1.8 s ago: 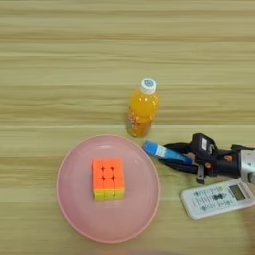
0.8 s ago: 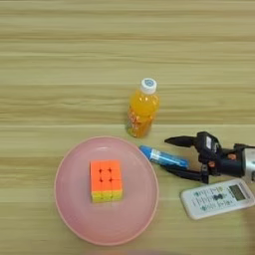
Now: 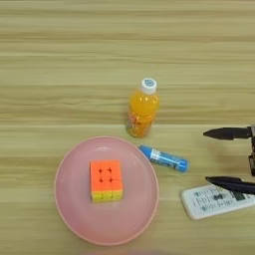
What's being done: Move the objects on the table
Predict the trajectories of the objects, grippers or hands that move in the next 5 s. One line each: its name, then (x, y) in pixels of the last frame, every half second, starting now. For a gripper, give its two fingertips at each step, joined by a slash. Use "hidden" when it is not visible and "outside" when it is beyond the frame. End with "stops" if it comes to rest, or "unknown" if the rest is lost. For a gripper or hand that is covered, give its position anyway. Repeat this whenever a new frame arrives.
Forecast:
white remote control: (218, 199) (218, 199) (218, 198) (217, 194) (213, 172) (206, 145) (202, 142) (199, 144) stops
black robot gripper: (203, 134)/(205, 178) (208, 160)/(217, 207) (205, 175)/(218, 220) (203, 176)/(211, 211) (201, 157)/(204, 187) (197, 132)/(194, 157) (194, 130)/(189, 152) (193, 128)/(187, 155) (194, 116)/(184, 149) (184, 104)/(172, 138) (172, 93)/(159, 127)

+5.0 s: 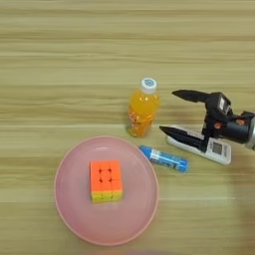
blue glue stick: (164, 159) (164, 159) (164, 159) (164, 159) (164, 159) (164, 159) (164, 159) hidden (165, 152) stops
orange juice bottle: (143, 110) (143, 110) (142, 110) (140, 110) (137, 108) (131, 102) (122, 129) (116, 141) (112, 142) stops
orange and yellow puzzle cube: (106, 181) (106, 181) (106, 181) (106, 181) (106, 181) (106, 181) (107, 182) (109, 186) (108, 189) stops
black robot gripper: (172, 93)/(159, 127) (156, 90)/(139, 122) (144, 93)/(129, 121) (137, 94)/(122, 119) (136, 92)/(121, 115) (131, 86)/(112, 112) (119, 113)/(105, 140) (107, 118)/(94, 150) (82, 87)/(66, 133) (114, 69)/(98, 115) (167, 74)/(148, 110)

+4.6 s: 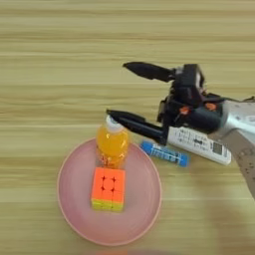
white remote control: (199, 145) (199, 145) (199, 145) (199, 145) (199, 145) (198, 144) (199, 143) (200, 142) (190, 101) (186, 118) (196, 145)
black robot gripper: (122, 65)/(106, 111) (178, 76)/(159, 109) (193, 92)/(176, 123) (198, 110)/(183, 141) (203, 127)/(191, 158) (200, 123)/(188, 153) (200, 127)/(189, 152) (200, 132)/(191, 152) (190, 92)/(177, 112) (187, 103)/(178, 136) (193, 130)/(189, 163)

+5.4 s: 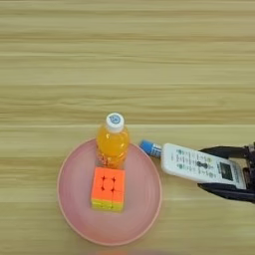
blue glue stick: (164, 153) (164, 153) (164, 153) (164, 153) (164, 153) (164, 153) (164, 153) (164, 153) hidden hidden (166, 147)
white remote control: (203, 166) (205, 186) (207, 192) (205, 192) stops
orange juice bottle: (112, 142) (112, 142) (112, 142) (112, 142) (112, 142) (112, 142) (112, 142) (112, 142) (112, 140) (111, 137) (117, 122)
pink plate: (110, 191) (110, 191) (110, 191) (110, 191) (110, 191) (110, 191) (110, 191) (110, 191) (110, 189) (110, 186) (110, 180)
orange and yellow puzzle cube: (108, 189) (108, 189) (108, 189) (108, 189) (108, 189) (108, 189) (108, 189) (108, 189) (108, 187) (108, 185) (108, 178)
black robot gripper: (198, 151)/(197, 184) (199, 171)/(200, 203) (201, 177)/(201, 208) (199, 176)/(200, 209) (195, 163)/(197, 204) (183, 140)/(184, 186) (161, 126)/(156, 170) (135, 122)/(127, 167) (123, 119)/(110, 159) (115, 117)/(96, 151) (119, 105)/(97, 130)

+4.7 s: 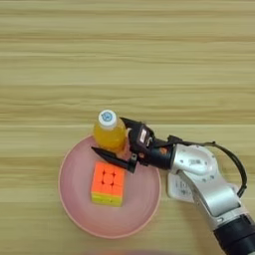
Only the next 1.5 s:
blue glue stick: hidden (166, 147) (167, 140) (168, 139)
orange juice bottle: (110, 135) (122, 112) (152, 73) (167, 82)
pink plate: (110, 185) (110, 177) stops
orange and yellow puzzle cube: (108, 184) (108, 175) stops
black robot gripper: (112, 116)/(91, 147) (124, 97)/(101, 118) (156, 59)/(131, 73) (175, 70)/(150, 81)

